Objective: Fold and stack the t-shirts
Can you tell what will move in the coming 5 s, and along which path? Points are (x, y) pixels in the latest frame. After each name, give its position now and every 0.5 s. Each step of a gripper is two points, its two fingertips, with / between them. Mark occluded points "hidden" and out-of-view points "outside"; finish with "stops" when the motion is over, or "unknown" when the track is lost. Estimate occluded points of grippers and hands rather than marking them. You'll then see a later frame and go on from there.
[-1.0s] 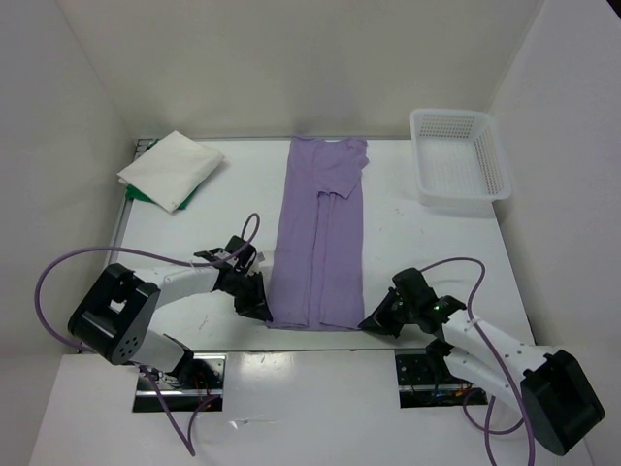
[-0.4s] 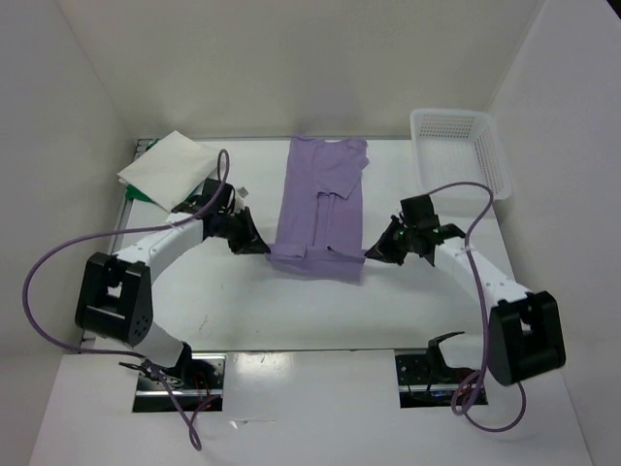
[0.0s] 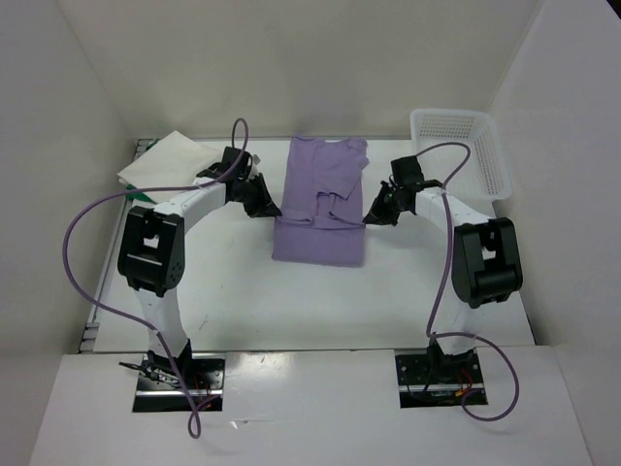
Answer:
purple t-shirt: (322, 203) (321, 197) (322, 196) (321, 197) (320, 199) (317, 202) (317, 202) (317, 202) (317, 202) (316, 207) (314, 233)
robot's left gripper: (280, 214)/(280, 214) (282, 201)/(282, 201) (274, 194)/(282, 188) (288, 240)/(291, 239) (285, 249)/(288, 247) (279, 258)/(282, 256) (267, 253)/(272, 250) (272, 258)/(276, 255) (273, 256)/(273, 256) (269, 262)/(269, 262) (256, 283)/(256, 283)
robot's right gripper: (366, 221)/(366, 221) (363, 209)/(363, 209) (366, 193)/(366, 193) (312, 213)/(312, 213) (309, 217)/(309, 217) (309, 171)/(310, 171) (337, 240)/(337, 240) (352, 251)/(360, 255) (354, 260)/(361, 264) (354, 265)/(354, 265) (352, 285)/(352, 285)

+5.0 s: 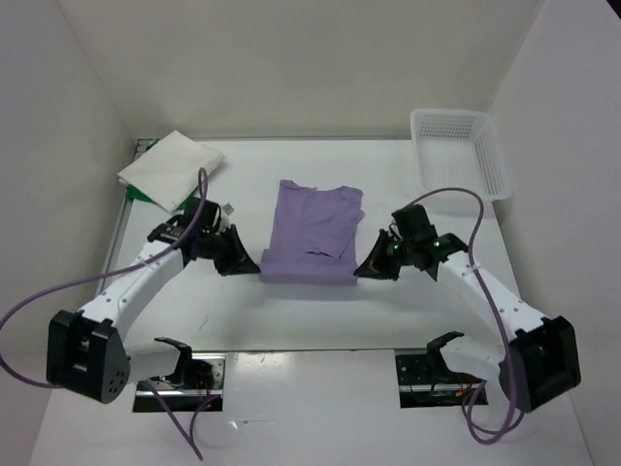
purple t-shirt: (313, 235) (320, 219) (320, 207) (317, 197) (314, 197) (313, 197) (317, 195) (322, 193) (284, 177) (176, 159) (171, 161)
robot's left gripper: (258, 271)/(258, 271) (279, 197)/(279, 197) (279, 170)/(282, 168) (281, 172)/(289, 165) (291, 213)/(299, 207) (254, 199)/(270, 187) (264, 199)/(280, 190) (292, 193)/(292, 193) (271, 145)/(271, 145) (154, 190)/(162, 165) (175, 205)/(189, 182)
robot's right gripper: (356, 273)/(356, 273) (362, 193)/(362, 193) (354, 173)/(358, 176) (350, 167)/(350, 167) (323, 174)/(323, 174) (321, 163)/(326, 166) (349, 104)/(363, 109) (369, 209)/(381, 216) (375, 217)/(385, 224) (368, 216)/(377, 223) (352, 233)/(371, 245)

